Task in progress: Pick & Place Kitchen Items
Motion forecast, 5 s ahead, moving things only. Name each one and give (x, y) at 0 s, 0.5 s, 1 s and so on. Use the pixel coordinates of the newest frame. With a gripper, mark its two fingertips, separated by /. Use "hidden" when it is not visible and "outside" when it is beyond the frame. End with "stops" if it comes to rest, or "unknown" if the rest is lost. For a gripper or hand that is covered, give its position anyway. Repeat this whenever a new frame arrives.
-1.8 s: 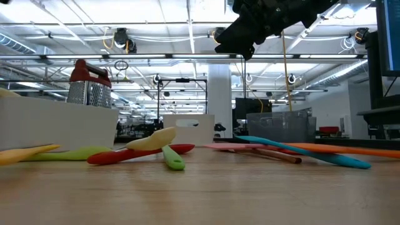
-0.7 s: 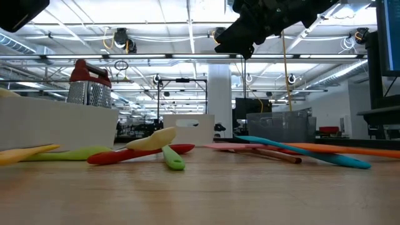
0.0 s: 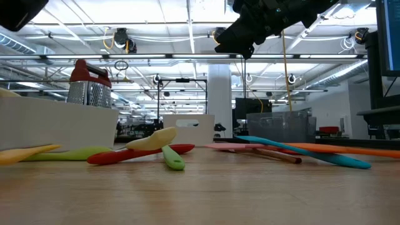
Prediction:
wooden spatula: hidden hidden hidden hidden (16, 147) (23, 133) (33, 98) (42, 55) (47, 36) (47, 54) (40, 73)
yellow silicone utensil: (17, 154) (17, 154) (18, 154) (21, 153) (28, 151) stops
robot's left gripper: outside outside outside outside outside outside outside (32, 3)/outside outside outside outside

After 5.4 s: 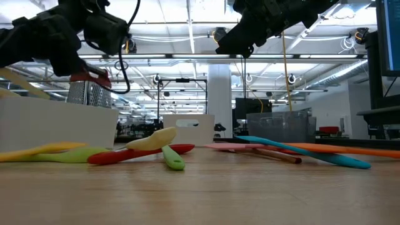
wooden spatula: (30, 89) (36, 94) (39, 101) (42, 107) stops
robot's left gripper: outside outside outside (42, 67)/(54, 64) (126, 22)/(131, 8) (130, 6)/outside outside (138, 49)/(167, 36) (136, 66)/(164, 55) (131, 94)/(162, 85) (131, 117)/(160, 108)
robot's right gripper: (218, 44)/(216, 52) (221, 48)/(218, 55) (221, 48)/(219, 55) (220, 47)/(219, 56) (220, 47)/(219, 55) (220, 47)/(219, 55) (221, 48)/(219, 55) (226, 31)/(223, 37) (254, 21)/(249, 29) (264, 27)/(259, 35) (264, 28)/(259, 36)

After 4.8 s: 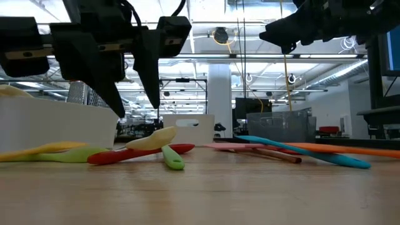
wooden-handled brush: (151, 140) (151, 140) (145, 145) (133, 156) (132, 155) (177, 130) (156, 83) (134, 36) (87, 30) (35, 35) (14, 53)
robot's left gripper: (127, 112)/(159, 104) (129, 118)/(158, 110) (124, 162)/(160, 151) (116, 165)/(152, 155) (134, 161)/(146, 157) (177, 129)/(188, 123) (232, 55)/(241, 48) (157, 34)/(164, 31) outside outside outside

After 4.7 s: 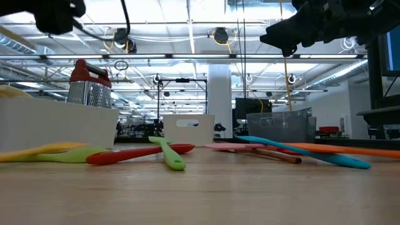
wooden-handled brush: (14, 38) (15, 63) (26, 83) (25, 95) hidden hidden hidden hidden hidden hidden hidden
robot's left gripper: outside outside outside outside/(1, 84) outside/(7, 88) (39, 62)/(62, 63) (121, 27)/(148, 9) (64, 39)/(112, 25) outside/(14, 107) outside outside

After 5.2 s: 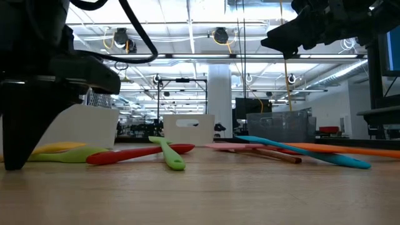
yellow silicone utensil: (31, 151) (34, 142) (47, 105) (116, 43) (200, 19) (223, 11) (222, 22) (218, 30) (216, 33) (214, 32) (217, 39)
robot's left gripper: outside outside (14, 126)/(16, 126) (142, 35)/(143, 34) (216, 15)/(217, 14) (226, 11)/(226, 10) (223, 22)/(224, 21) (221, 31)/(221, 30) (219, 33)/(219, 32) (219, 32)/(219, 31) (219, 34)/(225, 23)
robot's right gripper: (266, 35)/(261, 43) (266, 35)/(261, 43) (266, 35)/(260, 42) (265, 30)/(260, 38) (269, 9)/(261, 27) (246, 3)/(237, 30) (234, 1)/(225, 32) (220, 18)/(218, 44) (214, 31)/(217, 49) (217, 43)/(217, 45) (218, 48)/(218, 49)

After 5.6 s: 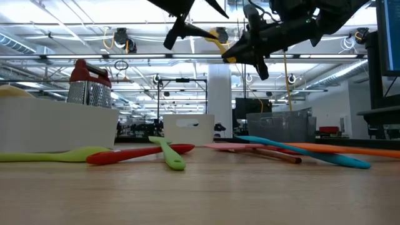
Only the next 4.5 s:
yellow silicone utensil: (222, 47) (238, 57) (255, 69) (269, 81) (274, 95) (279, 104) (276, 105) (275, 108) (273, 113) (267, 122)
robot's left gripper: (217, 37)/(227, 17) (192, 66)/(206, 55) (187, 80)/(197, 72) (185, 83)/(193, 76) stops
robot's right gripper: (222, 58)/(223, 59) (242, 45)/(242, 47) (262, 58)/(263, 60) (256, 68)/(257, 70) (265, 88)/(265, 89) (265, 88)/(266, 90) (264, 94)/(264, 97) (262, 95)/(263, 100) (256, 75)/(257, 86) (257, 31)/(254, 44)

